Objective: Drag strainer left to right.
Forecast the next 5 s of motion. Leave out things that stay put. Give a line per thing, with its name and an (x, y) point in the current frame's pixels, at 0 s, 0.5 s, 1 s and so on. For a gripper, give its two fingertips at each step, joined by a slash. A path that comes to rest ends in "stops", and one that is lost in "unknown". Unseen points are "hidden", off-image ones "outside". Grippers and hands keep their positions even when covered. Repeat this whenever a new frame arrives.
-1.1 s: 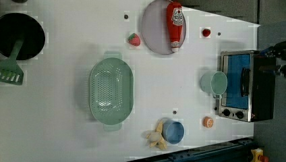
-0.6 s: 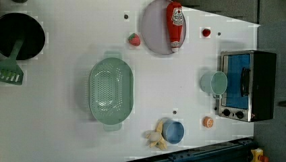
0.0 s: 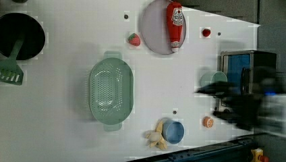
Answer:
green oval strainer: (112, 91) (112, 91) (112, 91) (112, 91) (116, 90) (123, 91) (135, 91) (149, 90) (164, 87) (175, 85) (184, 87)
black robot gripper: (195, 92)/(212, 114) (145, 92)/(156, 116) (119, 87)/(125, 111) (118, 82)/(121, 103) (124, 79)/(127, 100) (130, 80)/(133, 101) (140, 79)/(143, 100) (151, 78)/(154, 98) (167, 75)/(169, 94) (178, 74)/(179, 93) (186, 76)/(188, 94)

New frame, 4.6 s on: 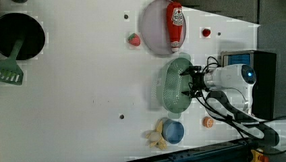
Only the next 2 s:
green oval strainer: (178, 85) (186, 87) (192, 88) stops
black robot gripper: (180, 75)/(181, 93) (188, 77)/(190, 95) (195, 78)/(197, 95) (207, 76)/(213, 95) (220, 76)/(228, 95)

